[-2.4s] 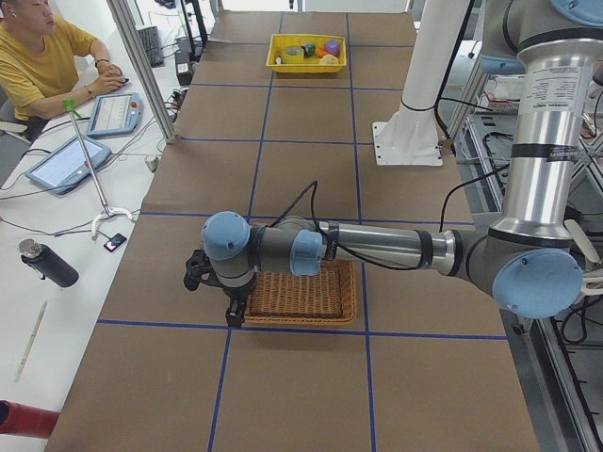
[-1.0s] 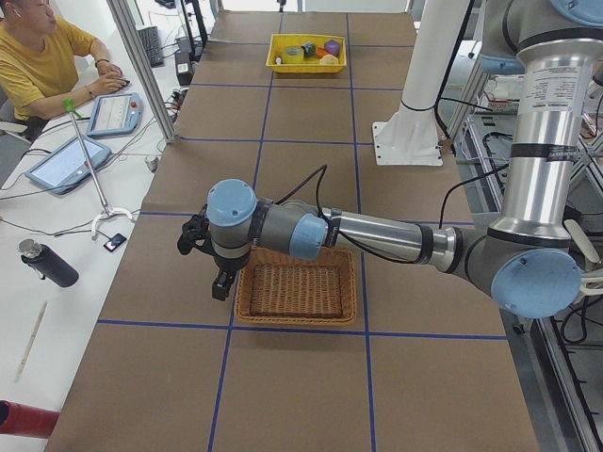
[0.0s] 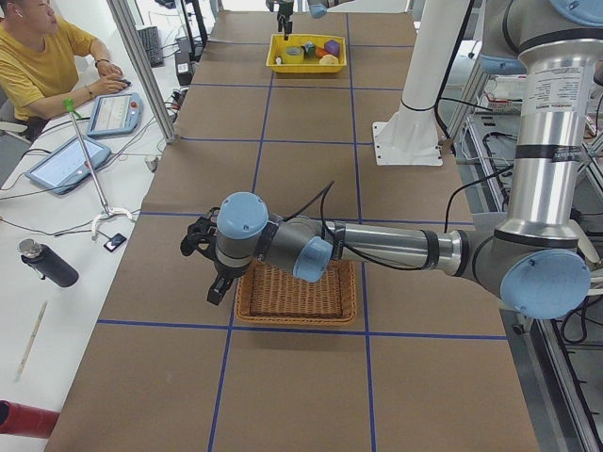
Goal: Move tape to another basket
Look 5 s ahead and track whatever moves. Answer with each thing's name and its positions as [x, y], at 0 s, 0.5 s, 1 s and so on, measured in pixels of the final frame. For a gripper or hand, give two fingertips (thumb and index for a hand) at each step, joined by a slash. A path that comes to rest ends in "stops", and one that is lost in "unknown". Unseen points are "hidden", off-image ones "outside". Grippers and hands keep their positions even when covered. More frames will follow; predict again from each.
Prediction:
yellow tape roll: [293, 55] [293, 55] [293, 55] [292, 54] [287, 50] [282, 47] [273, 47] [265, 55] [264, 64] [267, 73] [270, 80]
robot's left gripper: [218, 297]/[236, 267] [218, 298]/[237, 268] [218, 298]/[237, 268] [219, 300]/[237, 269] [220, 301]/[238, 271] [220, 301]/[238, 271] [220, 300]/[238, 270] [216, 292]/[235, 262] [205, 261]/[223, 232] [218, 224]/[231, 194] [206, 216]/[218, 188]
robot's right gripper: [286, 41]/[280, 33] [290, 49]/[284, 42] [293, 52]/[288, 46] [292, 54]/[290, 51] [288, 49]/[287, 47] [281, 42]/[279, 40] [268, 43]/[266, 41] [262, 50]/[261, 49] [262, 64]/[261, 63] [267, 73]/[266, 72] [269, 79]/[268, 78]

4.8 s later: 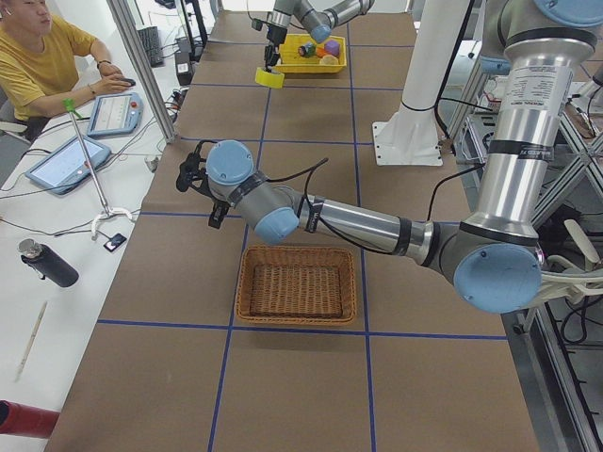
yellow tape roll: [269, 78] [271, 82] [272, 86] [276, 88] [279, 89] hidden hidden hidden hidden [292, 98] [292, 98]
robot's left gripper: [213, 215]/[225, 186] [202, 212]/[214, 188] [215, 163]/[223, 139] [244, 133]/[253, 109] [270, 117]/[279, 93] [277, 114]/[285, 90] [278, 112]/[286, 88] [277, 112]/[286, 88] [279, 110]/[285, 92] [281, 106]/[285, 91] [281, 106]/[285, 92]
robot's right gripper: [268, 78]/[267, 77] [270, 81]/[269, 80] [271, 83]/[269, 82] [273, 85]/[272, 84] [275, 88]/[274, 87] [278, 95]/[276, 94] [282, 98]/[280, 98] [284, 99]/[282, 99] [284, 97]/[281, 97] [284, 93]/[280, 93] [288, 89]/[283, 90]

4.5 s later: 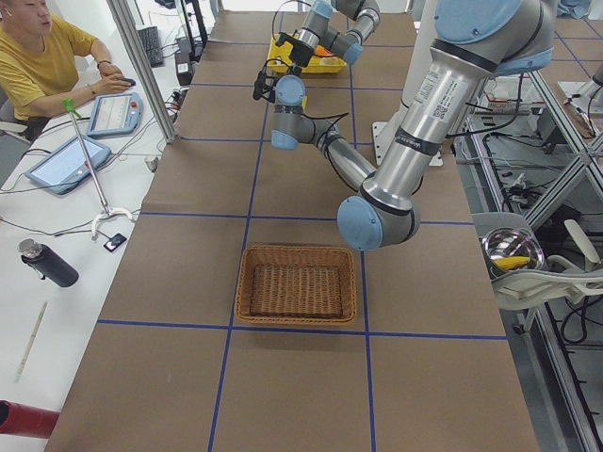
yellow tape roll: [292, 98] [292, 98] [292, 99] hidden hidden hidden [277, 232] [286, 271] [278, 285] [275, 290] [273, 295]
robot's left gripper: [281, 105]/[285, 91] [281, 106]/[285, 92] [280, 107]/[283, 93] [269, 111]/[273, 97] [252, 139]/[258, 124] [253, 189]/[261, 173] [265, 241]/[274, 226] [271, 272]/[281, 257] [267, 285]/[276, 270] [264, 289]/[274, 273] [264, 289]/[275, 273]
robot's right gripper: [284, 93]/[281, 93] [288, 89]/[283, 90] [292, 84]/[286, 85] [285, 84]/[282, 82] [269, 70]/[268, 60] [271, 47]/[267, 36] [280, 28]/[275, 18] [284, 23]/[279, 14] stops

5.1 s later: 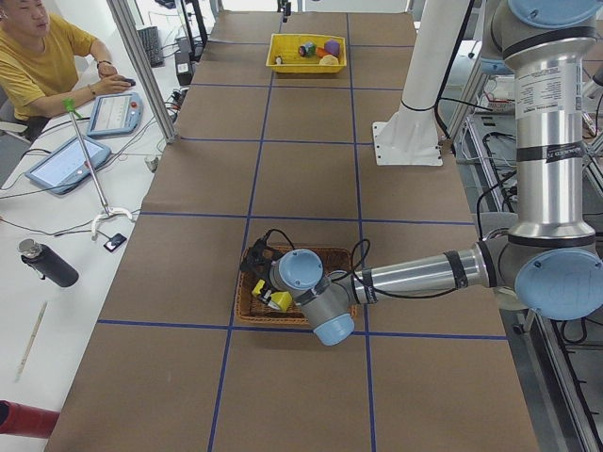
yellow tape roll: [272, 296] [273, 296] [276, 298] [279, 299] [281, 301] stops
hand on the left: [122, 79]/[132, 81] [122, 79]/[132, 81] [116, 75]/[126, 77] [109, 69]/[119, 73] [104, 66]/[114, 71] stops
robot's left gripper: [263, 290]/[275, 272] [251, 286]/[268, 260] [239, 299]/[256, 271] [221, 336]/[241, 307] [233, 359]/[250, 327] [261, 348]/[272, 313] [263, 341]/[274, 307] stops
robot's right gripper: [285, 24]/[279, 14] [284, 22]/[279, 13] [284, 20]/[279, 11] [284, 19]/[279, 10] [285, 20]/[281, 10] [290, 19]/[286, 10] [298, 16]/[297, 8] stops

